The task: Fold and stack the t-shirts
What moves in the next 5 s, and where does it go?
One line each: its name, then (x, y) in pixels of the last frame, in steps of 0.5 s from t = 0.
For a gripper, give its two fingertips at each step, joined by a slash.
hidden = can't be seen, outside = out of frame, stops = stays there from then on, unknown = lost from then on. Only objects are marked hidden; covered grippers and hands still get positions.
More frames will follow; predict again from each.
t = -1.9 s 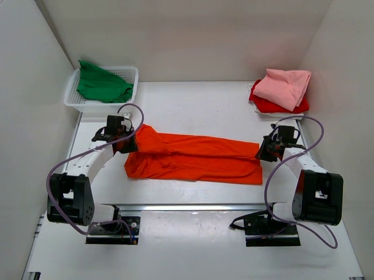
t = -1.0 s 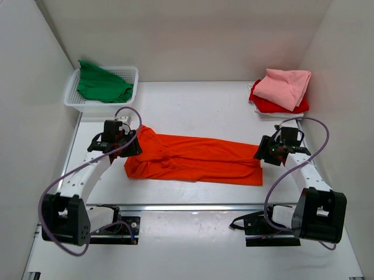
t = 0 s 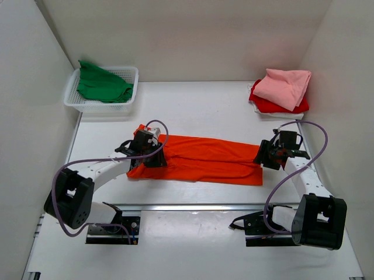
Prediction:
orange t-shirt: (189, 158) (189, 158) (189, 158) (189, 158) (189, 157) (189, 157) (189, 157) (196, 151) (190, 149) (184, 150) (185, 149)
robot's left gripper: (161, 164)/(166, 164) (166, 164)/(166, 164) (163, 156)/(163, 156) (162, 157)/(162, 157) (159, 151)/(159, 151) (151, 139)/(155, 139) (150, 161)/(153, 161) (168, 127)/(170, 127) (180, 111)/(181, 111) (180, 105)/(181, 104) (172, 136)/(175, 136)
robot's right gripper: (254, 161)/(264, 164) (252, 162)/(264, 165) (252, 165)/(264, 168) (256, 168)/(257, 168) (258, 164)/(259, 164) (267, 154)/(274, 155) (240, 147)/(247, 147) (224, 176)/(228, 176) (197, 189)/(201, 189) (187, 190)/(191, 190) (200, 180)/(205, 179)

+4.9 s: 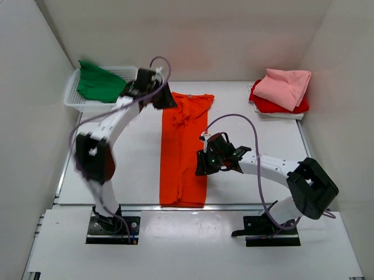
orange t-shirt: (185, 149) (185, 149) (185, 149) (185, 149) (185, 149) (186, 139) (186, 132) (186, 131) (186, 131) (185, 136) (185, 149)
robot's left gripper: (175, 107)/(177, 107) (152, 185)/(158, 185) (155, 192)/(161, 192) (163, 199)/(163, 199) (162, 200)/(162, 200) (166, 160)/(166, 160) (164, 138)/(164, 138) (159, 132)/(166, 129) (155, 165)/(164, 164) (166, 161)/(166, 161) (163, 181)/(163, 181)
robot's right gripper: (195, 175)/(200, 173) (205, 201)/(214, 199) (199, 203)/(209, 202) (200, 202)/(203, 202) (205, 206)/(206, 205) (205, 164)/(207, 164) (204, 138)/(206, 138) (212, 136)/(220, 137) (204, 165)/(213, 166) (202, 165)/(204, 165) (203, 189)/(205, 189)

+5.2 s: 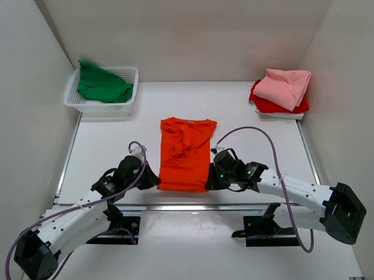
orange t-shirt: (185, 155) (186, 140) (186, 133) (186, 133) (182, 132) (211, 119) (251, 90) (275, 72) (278, 81) stops
robot's left gripper: (160, 180)/(160, 180) (163, 133)/(163, 133) (156, 110)/(160, 107) (174, 127)/(178, 126) (170, 134)/(172, 133) (165, 129)/(167, 127) (162, 133)/(164, 131) (162, 137)/(165, 136) (164, 142)/(167, 140) (165, 143)/(168, 142) (156, 157)/(157, 157)
robot's right gripper: (206, 186)/(207, 186) (209, 137)/(210, 137) (209, 109)/(219, 111) (205, 136)/(220, 140) (191, 133)/(195, 134) (218, 111)/(220, 111) (268, 84)/(271, 83) (287, 64)/(291, 63) (291, 87)/(294, 87) (287, 83)/(308, 85) (251, 103)/(275, 103)

